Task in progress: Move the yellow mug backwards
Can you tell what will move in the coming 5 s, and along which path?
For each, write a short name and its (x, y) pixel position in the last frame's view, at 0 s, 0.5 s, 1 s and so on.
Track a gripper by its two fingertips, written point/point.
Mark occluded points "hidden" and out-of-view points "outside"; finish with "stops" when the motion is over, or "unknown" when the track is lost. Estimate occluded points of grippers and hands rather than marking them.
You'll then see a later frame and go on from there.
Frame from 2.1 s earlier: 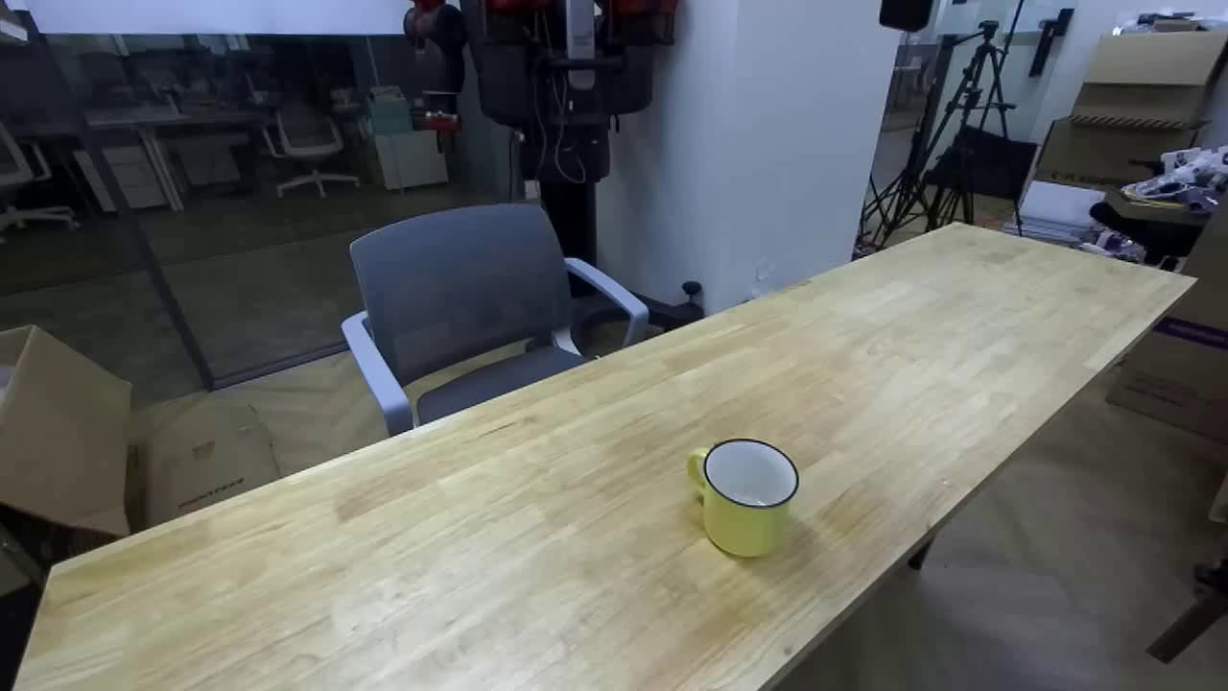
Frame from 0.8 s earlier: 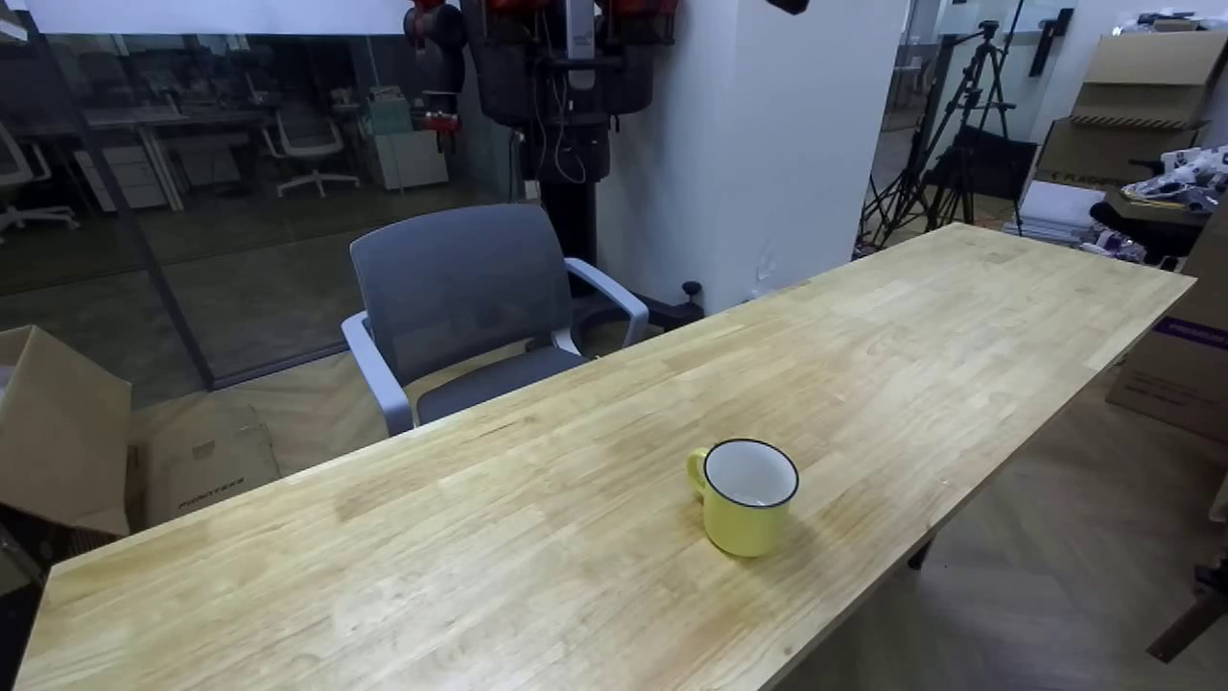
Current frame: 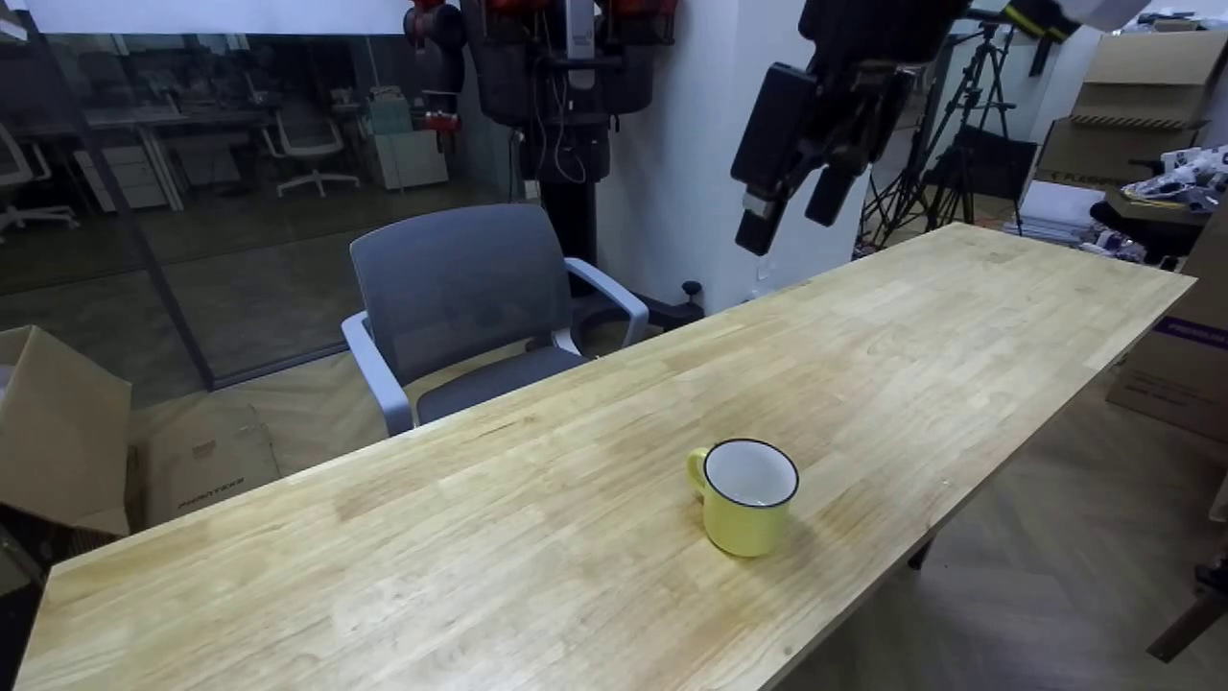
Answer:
gripper: (811, 217)/(748, 242) (808, 220)/(744, 246) (823, 313)/(759, 345) (810, 364)/(751, 397) (807, 382)/(752, 418) (824, 449)/(776, 489) (813, 446)/(766, 484) (796, 439)/(754, 473) (775, 456)/(757, 471) (760, 467)/(755, 472) (756, 471)/(750, 475)

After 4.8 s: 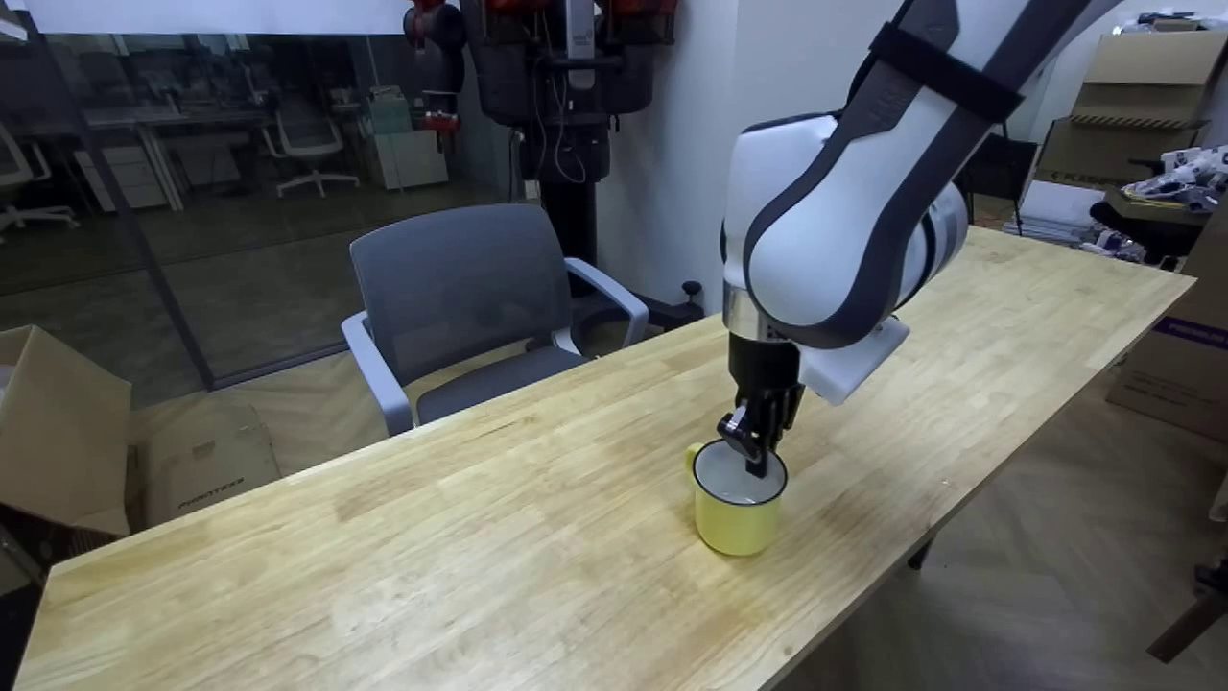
yellow mug: (737, 495) (719, 483) (726, 439) (718, 406) (694, 382) (688, 375) (686, 379) (686, 386) stops
gripper: (760, 467)/(755, 472) (748, 459)/(741, 461) (760, 404)/(752, 404) (761, 388)/(753, 386) (730, 364)/(724, 360) (727, 357)/(721, 353) (720, 370)/(713, 366) (727, 377)/(705, 365) (727, 377)/(705, 365) (729, 381)/(690, 361) (715, 380)/(655, 354)

